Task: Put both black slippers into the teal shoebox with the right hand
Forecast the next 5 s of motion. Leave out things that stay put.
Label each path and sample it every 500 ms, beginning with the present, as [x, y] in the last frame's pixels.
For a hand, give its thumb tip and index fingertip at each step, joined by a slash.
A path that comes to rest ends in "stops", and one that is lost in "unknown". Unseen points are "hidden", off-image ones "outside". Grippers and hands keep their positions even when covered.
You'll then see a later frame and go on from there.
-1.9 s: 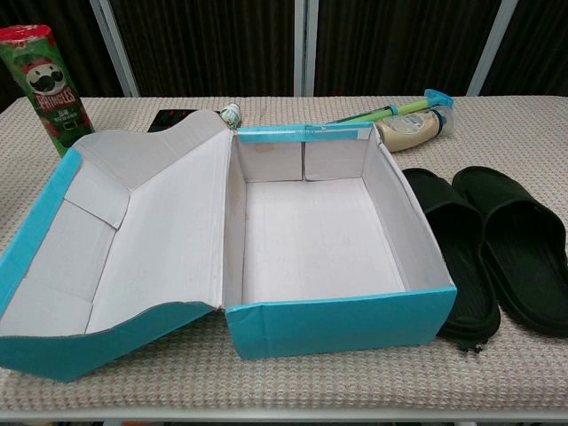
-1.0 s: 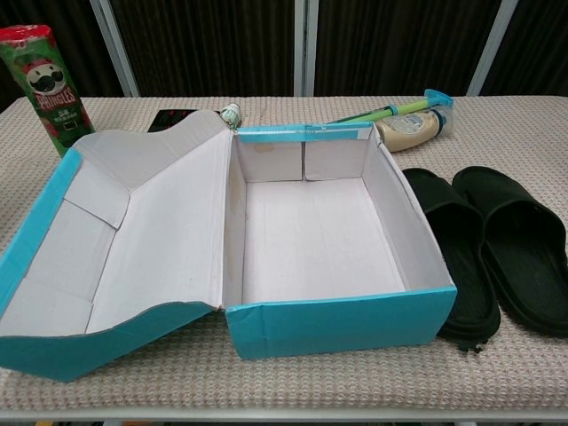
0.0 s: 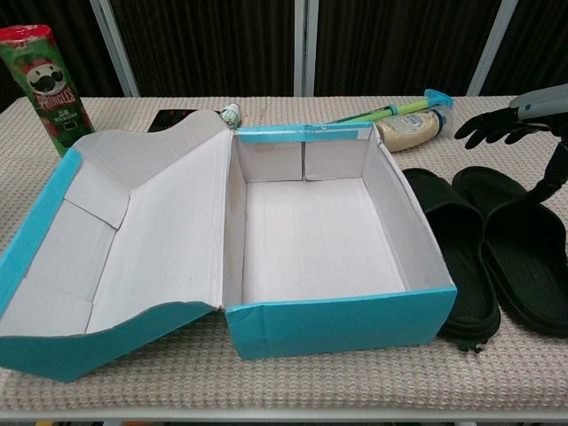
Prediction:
black slipper: [451, 256] [451, 256] [451, 256] [452, 255] [453, 252] [450, 239] [462, 184] [483, 92] [406, 75] [314, 109] [273, 151]
right five-fingered robot hand: [515, 204]/[456, 136] [481, 207]/[423, 152] [471, 205]/[422, 157] [464, 203]/[413, 168] [462, 202]/[415, 171] [461, 191]/[420, 161] [487, 140]/[450, 103] [525, 54]/[487, 20] [449, 50]/[411, 11] [358, 88]/[318, 29] [315, 125]/[275, 67]

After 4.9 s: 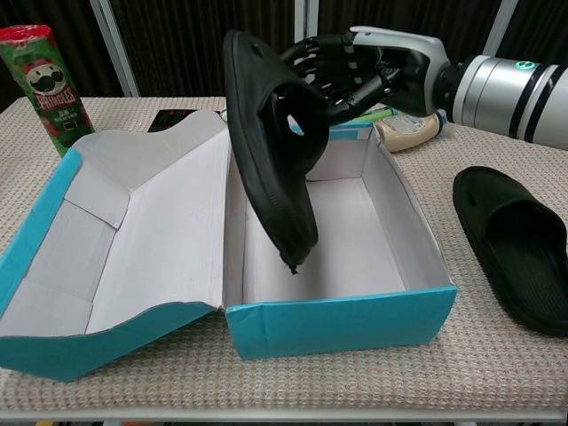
black slipper: [275, 145] [263, 176] [251, 193] [260, 195] [273, 207] [280, 215] [280, 214] [281, 220] stops
teal shoebox with hinged lid: [225, 244] [225, 244] [225, 244] [224, 243] [222, 236] [220, 230] stops
right five-fingered robot hand: [319, 120]/[278, 60] [301, 146]/[262, 92] [288, 162]/[250, 110] [296, 176]/[255, 120] [306, 189]/[265, 137] [313, 194]/[273, 148] [313, 193]/[277, 143] [320, 188]/[285, 116] [402, 133]/[350, 52] [516, 162]/[447, 90] [552, 204]/[479, 145]

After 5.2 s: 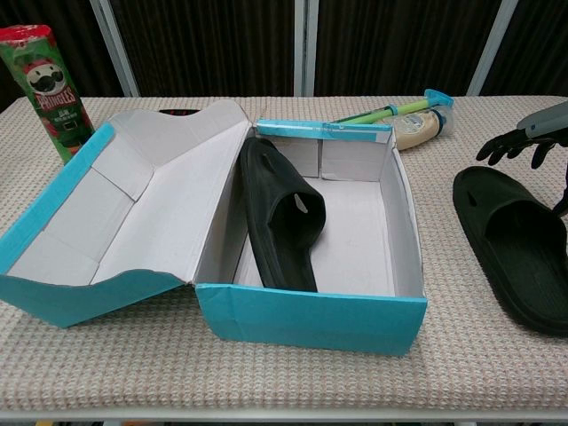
black slipper: [520, 250] [520, 250] [520, 247] [520, 238] [528, 215] [531, 162] [441, 133] [362, 132] [339, 158] [345, 184] [353, 205]
right five-fingered robot hand: [550, 216]/[477, 159] [540, 210]/[469, 165] [534, 203]/[475, 171] [527, 191]/[482, 167] [541, 168]/[510, 146] [552, 109]/[531, 78] [461, 73]/[432, 30] [385, 69]/[354, 22] [366, 100]/[336, 56] [371, 133]/[341, 93] [373, 158]/[346, 121]

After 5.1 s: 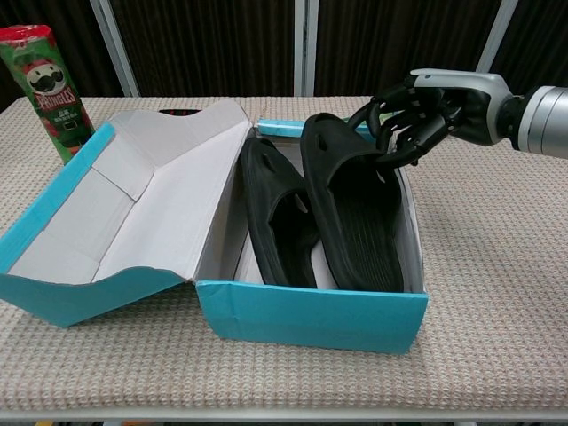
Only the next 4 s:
black slipper: [281, 219] [283, 217] [270, 227] stops
black slipper: [354, 209] [358, 213] [343, 219] [341, 221] [342, 225] stops
teal shoebox with hinged lid: [220, 225] [222, 224] [210, 233] stops
right five-fingered robot hand: [374, 163]/[347, 127] [375, 171]/[352, 138] [385, 183]/[340, 118] [387, 160]/[330, 72] [361, 173]/[298, 80] [356, 180]/[294, 86] [428, 142]/[366, 27] [518, 143]/[469, 15] outside

